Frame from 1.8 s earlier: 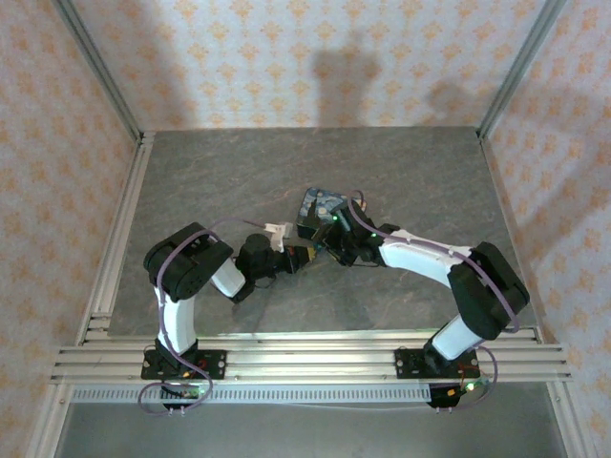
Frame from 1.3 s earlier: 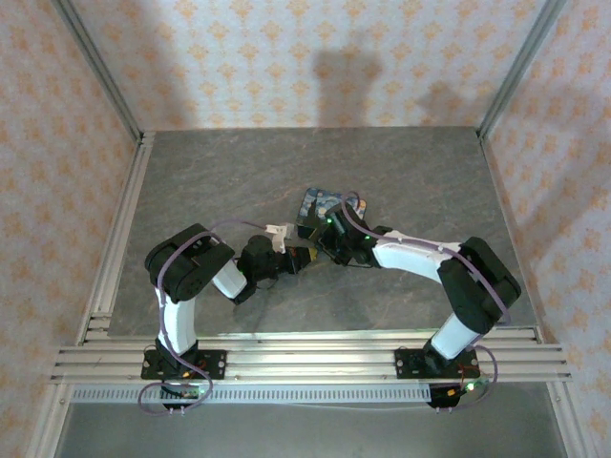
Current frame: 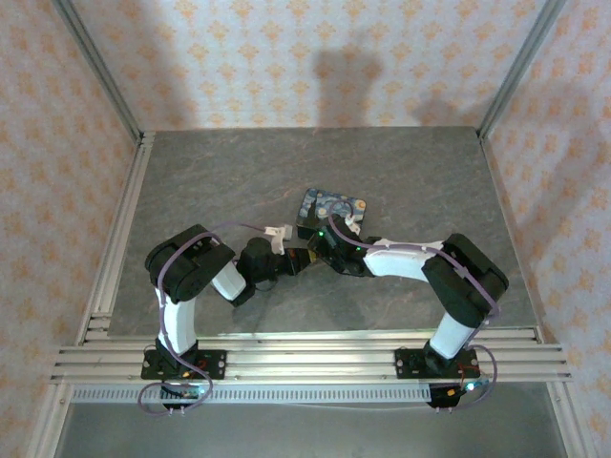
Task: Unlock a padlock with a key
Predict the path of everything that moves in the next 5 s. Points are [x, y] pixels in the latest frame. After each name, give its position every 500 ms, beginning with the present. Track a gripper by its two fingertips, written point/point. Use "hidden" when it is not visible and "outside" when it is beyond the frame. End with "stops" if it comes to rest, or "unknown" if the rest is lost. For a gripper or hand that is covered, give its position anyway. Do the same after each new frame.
robot's right gripper: [310, 246]/[322, 253] [311, 247]/[319, 251] [311, 247]/[317, 249] [313, 251]/[319, 254] [317, 253]/[324, 255] [311, 248]/[327, 254] [312, 242]/[329, 249] [322, 251]/[336, 258] [327, 245]/[340, 254] [328, 247]/[337, 253] [318, 251]/[330, 259]

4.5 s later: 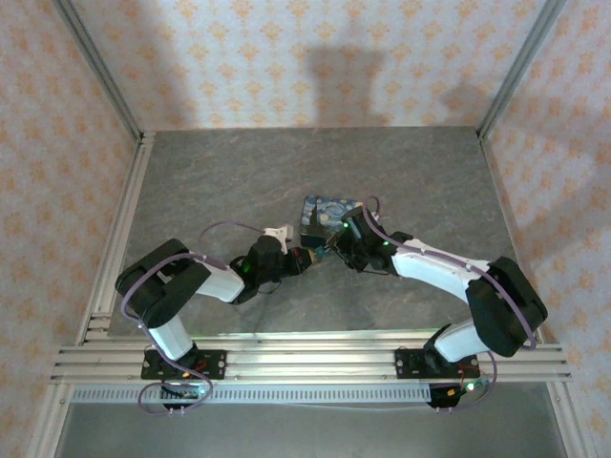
small blue padlock: [320, 252] [321, 255] [320, 256] hidden hidden hidden [339, 249] [345, 247] [348, 243] [348, 243] [332, 248]
robot's left gripper: [314, 257]/[314, 257] [318, 260]/[318, 260] [317, 261]/[317, 261] [319, 264]/[319, 264] [320, 267]/[320, 267] [314, 263]/[323, 267] [296, 262]/[306, 265] [293, 263]/[304, 265] stops
robot's right gripper: [328, 247]/[337, 253] [318, 250]/[330, 259] [311, 249]/[323, 257] [312, 256]/[324, 262] [318, 259]/[320, 260] [321, 260]/[322, 260] [339, 252]/[339, 252] [343, 251]/[343, 252] [345, 245]/[345, 245] [345, 244]/[345, 245] [328, 252]/[329, 252]

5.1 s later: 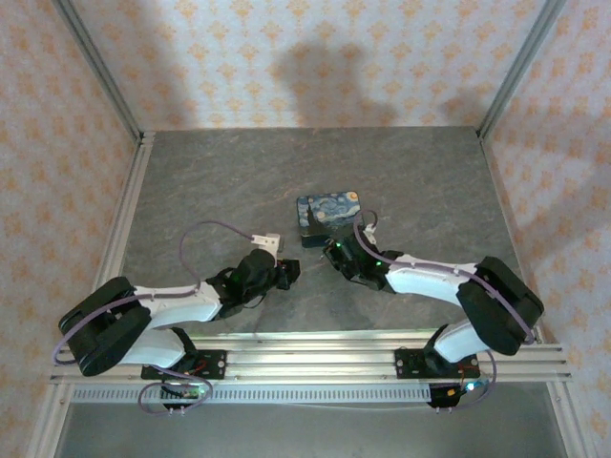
small blue padlock: [328, 249] hidden hidden hidden hidden hidden hidden hidden [329, 278] stops
small silver key on ring: [323, 256] hidden hidden hidden hidden hidden hidden [328, 287] stops
robot's left gripper: [289, 262]/[299, 264] [285, 259]/[295, 261] [281, 259]/[292, 261] [278, 258]/[290, 261] [274, 258]/[286, 261] [271, 261]/[283, 264] [239, 234]/[273, 237] [241, 241]/[275, 245] [237, 245]/[271, 249] [197, 202]/[236, 202] [181, 213]/[217, 216]
robot's right gripper: [325, 251]/[326, 252] [324, 250]/[324, 251] [327, 242]/[327, 242] [331, 238]/[332, 238] [331, 235]/[331, 236] [341, 226]/[341, 226] [360, 230]/[360, 230] [325, 281]/[326, 281] [317, 282]/[330, 279] [353, 233]/[388, 226] [417, 222]/[454, 227]

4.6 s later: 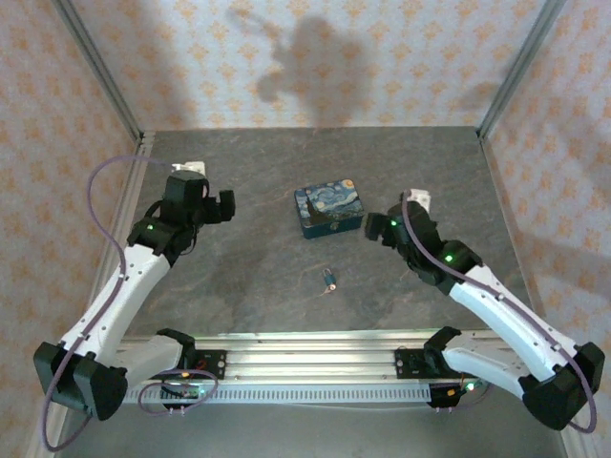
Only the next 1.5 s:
robot's left gripper: [187, 197]/[226, 197] [185, 217]/[221, 220] [188, 220]/[222, 221] [189, 211]/[222, 211]
robot's right gripper: [371, 223]/[409, 220] [422, 226]/[458, 232] [435, 217]/[469, 230] [419, 209]/[453, 215]

